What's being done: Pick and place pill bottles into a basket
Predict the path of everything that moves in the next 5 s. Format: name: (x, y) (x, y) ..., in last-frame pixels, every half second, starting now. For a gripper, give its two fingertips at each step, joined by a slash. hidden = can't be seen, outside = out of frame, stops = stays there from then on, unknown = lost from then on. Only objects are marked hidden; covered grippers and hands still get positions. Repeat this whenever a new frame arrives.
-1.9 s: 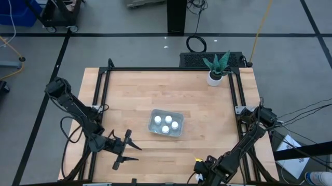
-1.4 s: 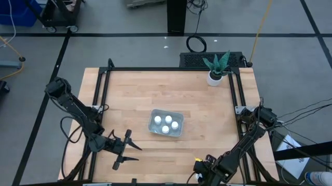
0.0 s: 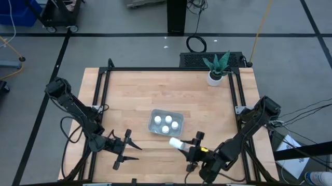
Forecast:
white pill bottle: (179, 144) (171, 128) (162, 123) (159, 124) (158, 126) hidden hidden hidden hidden hidden (158, 129)
robot's left gripper: (142, 150)/(139, 159) (142, 142)/(141, 149) (137, 143)/(136, 151) (133, 140)/(132, 147) stops
robot's right gripper: (179, 148)/(181, 142) (171, 131)/(174, 125) (161, 125)/(162, 119) (160, 123)/(160, 117) (158, 126)/(159, 120) (158, 129)/(158, 124) (157, 130)/(157, 125) (158, 129)/(158, 124) (160, 130)/(160, 125) stops

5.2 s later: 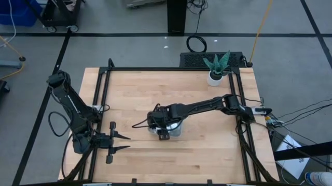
robot's left gripper: (131, 139)/(130, 146) (129, 128)/(130, 135) (134, 140)/(133, 147) (140, 139)/(137, 145) (140, 125)/(138, 131) (141, 114)/(139, 119) (140, 108)/(138, 113) (138, 104)/(136, 109) (137, 104)/(135, 109) (134, 98)/(134, 103) (131, 100)/(132, 104)
robot's right gripper: (158, 131)/(157, 122) (158, 130)/(158, 121) (185, 151)/(183, 141) (201, 152)/(198, 144) (206, 135)/(204, 127) (210, 129)/(208, 122) (212, 124)/(210, 117) (212, 125)/(209, 118) (209, 123)/(207, 115) (209, 122)/(207, 114) (208, 120)/(206, 113)

